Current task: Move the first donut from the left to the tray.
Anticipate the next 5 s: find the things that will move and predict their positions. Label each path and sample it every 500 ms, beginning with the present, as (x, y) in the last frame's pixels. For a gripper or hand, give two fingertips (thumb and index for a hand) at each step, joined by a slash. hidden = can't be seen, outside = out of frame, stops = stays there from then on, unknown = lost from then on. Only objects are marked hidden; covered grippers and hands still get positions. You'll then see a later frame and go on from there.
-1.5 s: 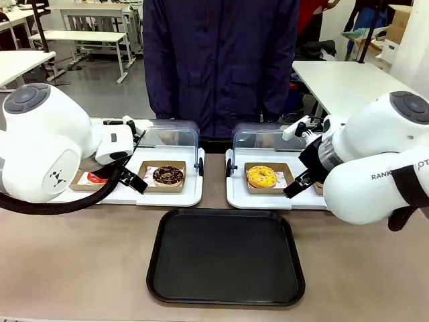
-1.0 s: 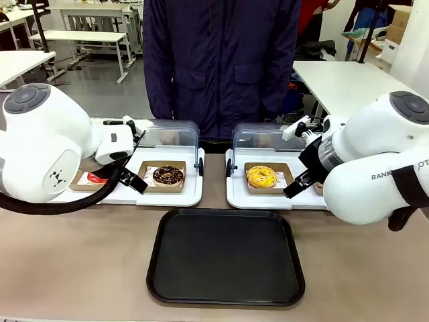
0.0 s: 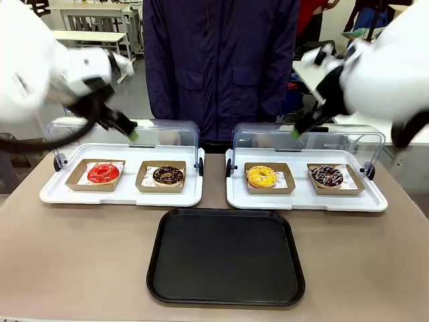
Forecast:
robot's left gripper: (131, 133)/(108, 122) (50, 96)/(45, 87) outside outside/(5, 92) stops
robot's right gripper: (319, 119)/(295, 129) (411, 80)/(403, 87) outside outside stops

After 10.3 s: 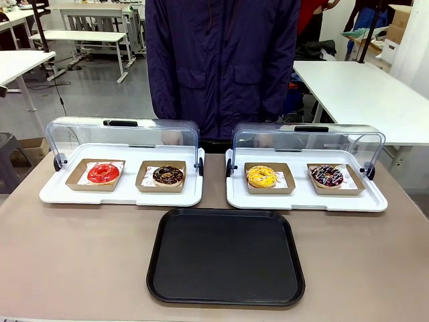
hand on the left: (181, 143)/(176, 147) (181, 143)/(176, 147) (178, 142)/(174, 147) (159, 131)/(155, 139) (109, 93)/(105, 106) (100, 100)/(96, 115) (92, 107)/(88, 123) stops
hand on the right: (255, 145)/(260, 149) (255, 145)/(260, 149) (255, 145)/(260, 149) (255, 145)/(260, 149) (253, 145)/(258, 149) (247, 143)/(251, 147) (242, 141)/(246, 146) (242, 142)/(247, 146) (252, 144)/(256, 149) (255, 145)/(260, 149) (255, 145)/(260, 149)
robot's left gripper: outside/(4, 93) outside/(4, 93) outside/(4, 93) outside/(4, 93) outside/(4, 93) outside/(4, 93) outside/(4, 93) (1, 113)/(12, 100) (22, 157)/(43, 140) (41, 188)/(61, 165) (57, 192)/(70, 169)

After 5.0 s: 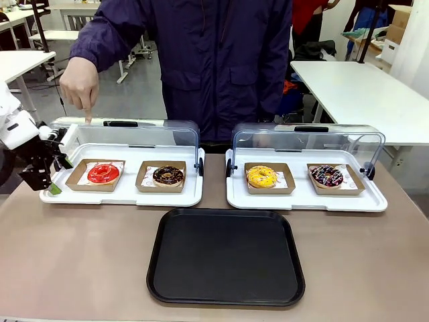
red glazed donut in paper box: (97, 175) (97, 175) (97, 175) (97, 175) (97, 175) (98, 174) (102, 171) (123, 163) (144, 154) (160, 173) (178, 193)
hand on the left: (92, 106)/(88, 123) (93, 106)/(88, 123) (93, 106)/(88, 123) (93, 106)/(88, 123) (94, 106)/(88, 123) (107, 106)/(100, 116) (130, 109)/(120, 110) (154, 125)/(146, 128) (177, 142)/(172, 146) stops
robot's left gripper: (57, 192)/(70, 169) (61, 192)/(75, 169) (69, 193)/(81, 172) (77, 189)/(78, 187) (77, 189)/(77, 189) (76, 190)/(77, 189) (77, 189)/(77, 189) (98, 165)/(98, 165) (124, 178)/(124, 177) (145, 205)/(146, 205) (150, 206)/(150, 206)

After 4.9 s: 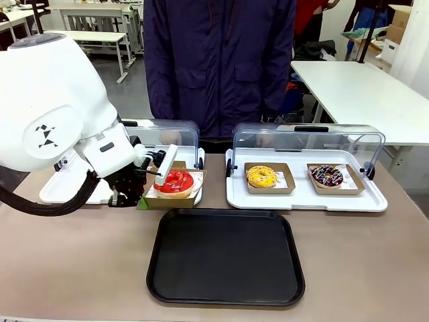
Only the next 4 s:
red glazed donut in paper box: (173, 188) (198, 212) (224, 236) (232, 251) (229, 259) (227, 258) stops
robot's left gripper: (145, 205)/(145, 205) (198, 239)/(198, 239) (210, 268)/(210, 268) (210, 280)/(210, 279) (205, 287)/(205, 287) (202, 304)/(209, 265) (203, 279)/(207, 245) (196, 259)/(202, 221) (197, 259)/(203, 221)

